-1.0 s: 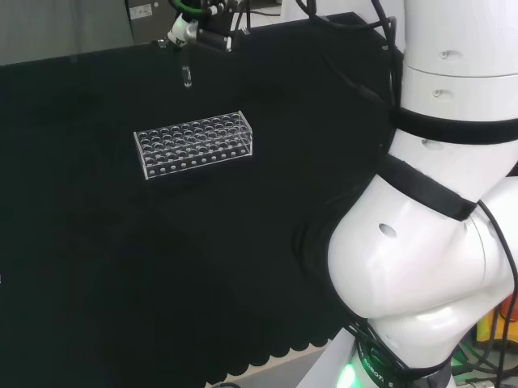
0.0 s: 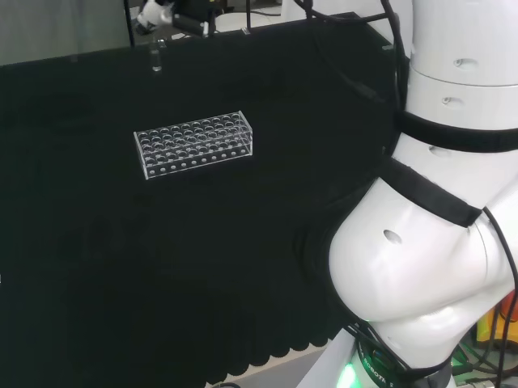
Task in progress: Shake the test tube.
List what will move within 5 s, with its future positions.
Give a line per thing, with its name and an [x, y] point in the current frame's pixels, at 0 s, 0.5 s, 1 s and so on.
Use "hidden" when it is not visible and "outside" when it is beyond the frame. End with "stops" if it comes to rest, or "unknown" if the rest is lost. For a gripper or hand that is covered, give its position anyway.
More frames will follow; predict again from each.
clear test tube: [155, 51] [142, 50] [175, 48] [217, 45] [246, 41] [188, 51] [134, 56] [173, 54] [236, 49] [253, 46] [206, 55]
robot's hand: [145, 23] [120, 15] [159, 24] [224, 18] [234, 15] [176, 25] [122, 27] [157, 29] [224, 25] [248, 20] [194, 31]

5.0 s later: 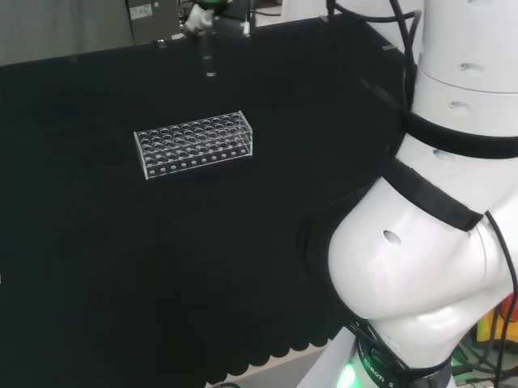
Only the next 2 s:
clear test tube: [206, 55] [146, 59] [171, 54] [220, 47] [260, 40]
robot's hand: [194, 31] [134, 33] [160, 29] [221, 20] [247, 16]

